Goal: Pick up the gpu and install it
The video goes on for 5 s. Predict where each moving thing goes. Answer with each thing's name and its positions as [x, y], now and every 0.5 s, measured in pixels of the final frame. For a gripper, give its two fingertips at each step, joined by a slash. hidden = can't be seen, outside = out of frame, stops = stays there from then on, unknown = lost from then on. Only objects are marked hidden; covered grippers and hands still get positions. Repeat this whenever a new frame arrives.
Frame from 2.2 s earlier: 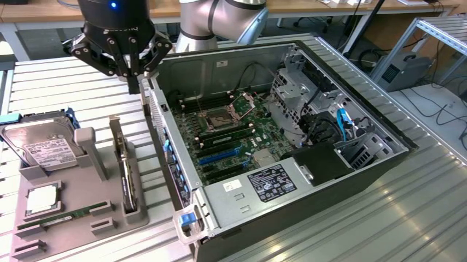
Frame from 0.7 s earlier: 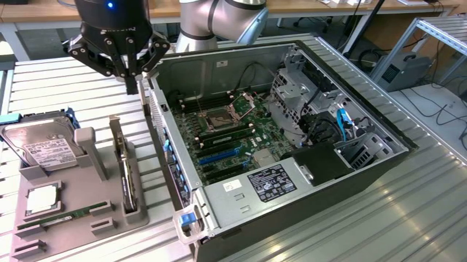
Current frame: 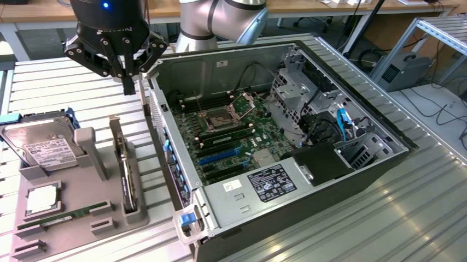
gripper: [131, 91]/[130, 91] [129, 91]/[128, 91] [128, 91]/[127, 92] [127, 92]/[126, 92] [126, 92]/[125, 92] [125, 92]/[125, 92] [124, 92]/[123, 92] [123, 92]/[122, 92] [121, 93]/[120, 93] [118, 93]/[117, 93] [115, 94]/[115, 94]

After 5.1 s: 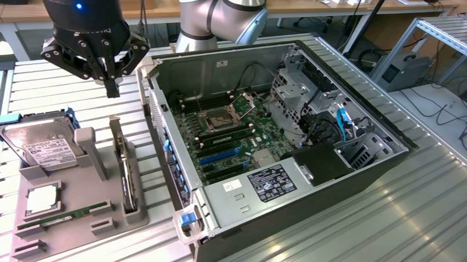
gripper: [114, 94]/[114, 94] [112, 94]/[111, 94] [110, 94]/[109, 94] [108, 95]/[108, 95] [107, 95]/[106, 95] [106, 95]/[105, 95] [104, 95]/[104, 95] [102, 96]/[102, 96] [99, 96]/[98, 96] [99, 101]/[99, 101] [101, 108]/[100, 108]

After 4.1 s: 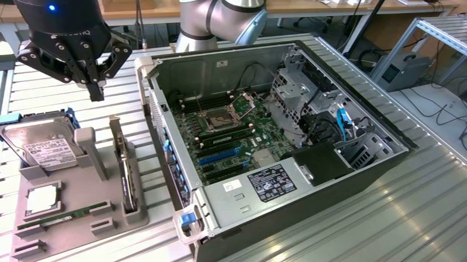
gripper: [98, 96]/[98, 97] [100, 103]/[99, 103] [101, 109]/[100, 109] [101, 113]/[101, 113] [102, 114]/[101, 114] [102, 116]/[101, 116] [102, 116]/[101, 117] [102, 117]/[102, 117] stops

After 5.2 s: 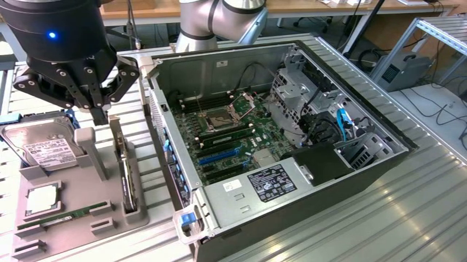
gripper: [103, 120]/[102, 121] [103, 121]/[102, 121] [103, 122]/[102, 122] [103, 123]/[103, 123] [103, 124]/[103, 124] [103, 125]/[103, 125] [104, 126]/[103, 126] [104, 127]/[103, 127] stops

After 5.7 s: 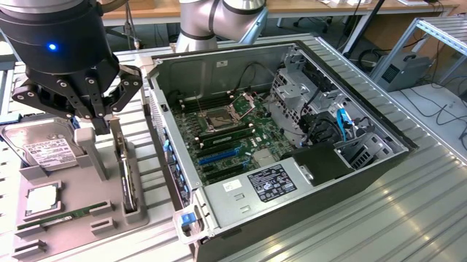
gripper: [104, 130]/[104, 130] [110, 129]/[99, 131] [118, 127]/[89, 132] [119, 127]/[88, 132] [119, 128]/[89, 133] [119, 129]/[89, 134] [120, 129]/[89, 135] stops

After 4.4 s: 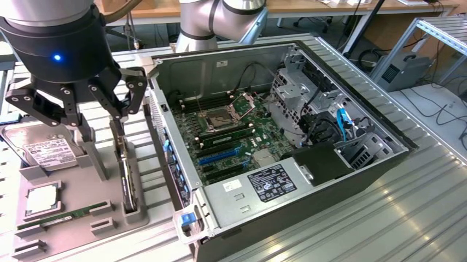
gripper: [120, 131]/[90, 136] [120, 132]/[91, 137] [121, 133]/[91, 138] [121, 135]/[92, 141] [122, 136]/[92, 141] [122, 136]/[92, 141] [122, 136]/[93, 142] [122, 137]/[93, 142] [122, 138]/[93, 143] stops

